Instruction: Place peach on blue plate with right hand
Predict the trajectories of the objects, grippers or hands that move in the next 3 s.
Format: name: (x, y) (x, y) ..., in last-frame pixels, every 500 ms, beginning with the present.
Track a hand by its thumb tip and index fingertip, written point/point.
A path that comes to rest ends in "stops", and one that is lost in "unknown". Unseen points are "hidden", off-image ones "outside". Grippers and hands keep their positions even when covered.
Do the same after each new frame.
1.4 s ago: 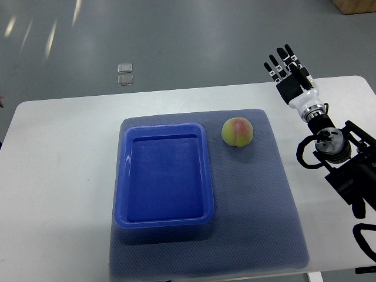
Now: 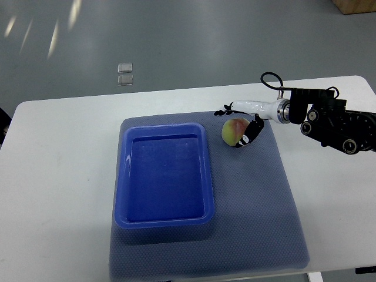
yellow-red peach: (237, 132) (227, 120) (216, 108) (177, 132) (155, 155) (159, 160) (162, 163)
right robot hand: (237, 146)/(215, 114) (226, 133)/(206, 105) (216, 120)/(196, 96) (176, 144)/(158, 123) (167, 138)/(155, 114) (193, 93)/(189, 61) (209, 66)/(210, 29)

